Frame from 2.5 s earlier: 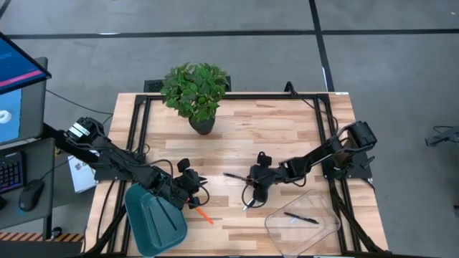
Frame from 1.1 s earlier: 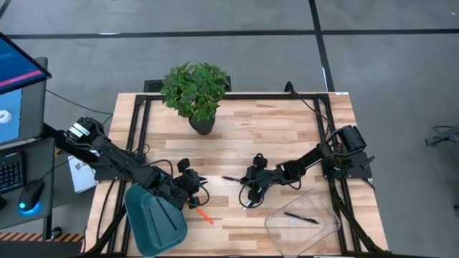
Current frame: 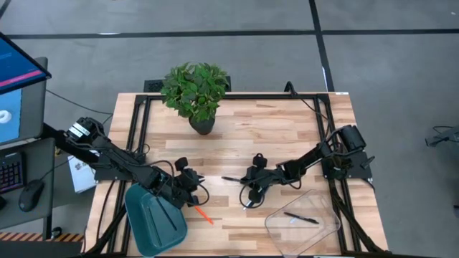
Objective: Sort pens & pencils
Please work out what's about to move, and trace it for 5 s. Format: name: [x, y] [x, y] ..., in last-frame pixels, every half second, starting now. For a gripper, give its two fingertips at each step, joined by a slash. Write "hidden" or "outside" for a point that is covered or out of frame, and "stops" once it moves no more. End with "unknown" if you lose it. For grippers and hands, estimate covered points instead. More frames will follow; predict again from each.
black pen: [237, 180] [237, 176] [237, 172] [241, 167] [244, 162] [247, 161] [260, 177] [283, 199] [299, 214] [303, 219] [301, 218]
robot's right gripper: [242, 182]/[242, 179] [242, 181]/[243, 178] [243, 174]/[243, 171] [247, 169]/[247, 166] [249, 164]/[250, 161] [253, 162]/[253, 159] [265, 178]/[264, 175] [290, 200]/[288, 197] [314, 218]/[311, 215] [307, 217]/[305, 215] [299, 214]/[298, 211]

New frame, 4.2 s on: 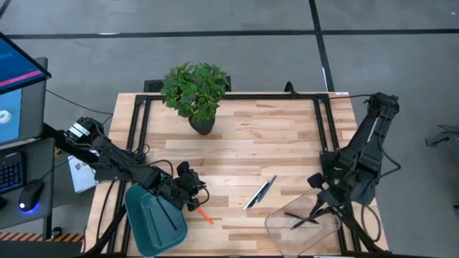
robot's left gripper: [206, 183]/[206, 185] [205, 184]/[206, 186] [205, 185]/[206, 187] [205, 185]/[206, 187] [206, 178]/[207, 180] [208, 172]/[209, 174] [210, 170]/[211, 172] stops
robot's right gripper: [312, 217]/[310, 215] [303, 216]/[302, 213] [301, 219]/[300, 214] [300, 219]/[299, 213] [292, 193]/[291, 189] [285, 178]/[285, 173] [280, 174]/[281, 170] [279, 177]/[278, 172] [279, 177]/[277, 173] [276, 179]/[275, 175] [274, 183]/[272, 179]

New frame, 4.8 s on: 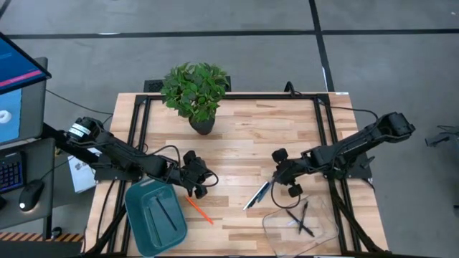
black pen: [258, 195] [258, 195] [258, 195] [258, 195] [258, 195] [258, 195] [253, 190] [251, 187] [251, 186] [249, 183] [249, 182]
white pencil: [255, 196] [255, 196] [255, 196] [255, 196] [255, 196] [255, 196] [248, 187] [244, 182] stops

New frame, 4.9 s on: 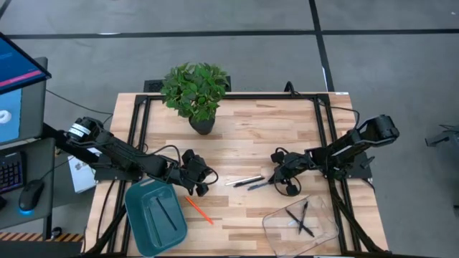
blue pen: [263, 185] [263, 185] [263, 185] [261, 185] [260, 184] [258, 183] [258, 176] [260, 176] [275, 205] [291, 223] [293, 226]
robot's right gripper: [270, 183]/[270, 182] [270, 183]/[270, 182] [270, 183]/[269, 182] [270, 183]/[269, 182] [268, 183]/[268, 182] [265, 182]/[264, 181] [266, 176]/[265, 174] [266, 169]/[265, 167] [285, 204]/[283, 202] [303, 223]/[302, 221] [303, 228]/[301, 226]

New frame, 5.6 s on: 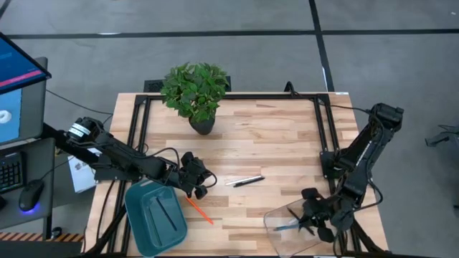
blue pen: [290, 226] [287, 223] [284, 219] stops
robot's left gripper: [210, 172]/[211, 174] [210, 172]/[211, 174] [212, 176]/[213, 178] [213, 173]/[214, 175] [218, 184]/[219, 186] [227, 178]/[228, 183] [225, 178]/[227, 183] [230, 181]/[231, 186] stops
robot's right gripper: [300, 226]/[299, 223] [298, 230]/[297, 226] [275, 191]/[275, 187] [270, 179]/[270, 175] [268, 172]/[268, 169] [266, 167]/[267, 164] [266, 163]/[267, 159] stops

